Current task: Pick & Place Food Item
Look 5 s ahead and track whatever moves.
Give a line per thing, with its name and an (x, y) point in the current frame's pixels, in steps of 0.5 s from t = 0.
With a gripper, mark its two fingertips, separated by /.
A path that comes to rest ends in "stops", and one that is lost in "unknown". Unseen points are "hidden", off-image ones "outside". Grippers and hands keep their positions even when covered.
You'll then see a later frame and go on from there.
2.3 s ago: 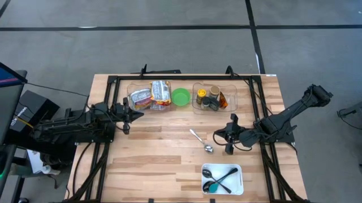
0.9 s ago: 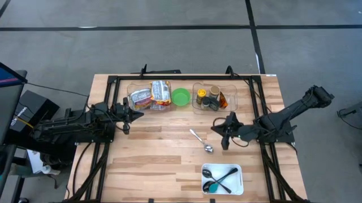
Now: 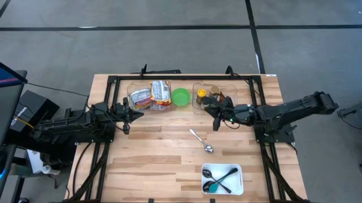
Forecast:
robot's right gripper: (205, 108)/(205, 108) (198, 117)/(198, 117) (201, 138)/(201, 138) stops

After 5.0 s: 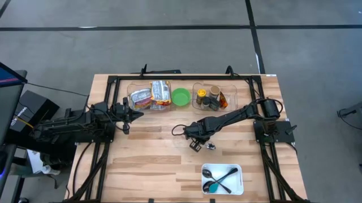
silver metal spoon: (201, 140) (198, 141) (194, 142) (191, 144) (193, 150) (196, 158) hidden hidden hidden hidden hidden
robot's right gripper: (202, 140)/(202, 140) (202, 140)/(202, 140) (194, 143)/(194, 143) (188, 142)/(188, 142) (190, 147)/(190, 147) (198, 163)/(198, 162) (211, 171)/(211, 170) (222, 177)/(222, 176) (224, 176)/(224, 175) (222, 174)/(222, 174) (221, 175)/(221, 175)

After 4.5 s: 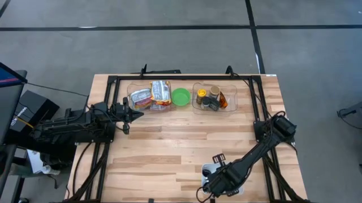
robot's right gripper: (222, 174)/(222, 174) (221, 175)/(221, 175) (221, 177)/(220, 175) (221, 177)/(220, 175) (220, 177)/(219, 176) (220, 178)/(219, 175) (220, 178)/(218, 175) (214, 176)/(213, 172) (204, 164)/(203, 161) (199, 155)/(199, 155) (196, 154)/(196, 154)

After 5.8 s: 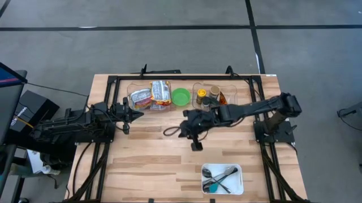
robot's right gripper: (179, 137)/(179, 137) (180, 125)/(180, 125) (200, 121)/(200, 121) (219, 119)/(219, 119) (229, 118)/(229, 118) (237, 117)/(237, 117) (238, 117)/(238, 117) (232, 119)/(232, 119) (229, 120)/(229, 120) (227, 123)/(227, 123) (226, 123)/(226, 123)

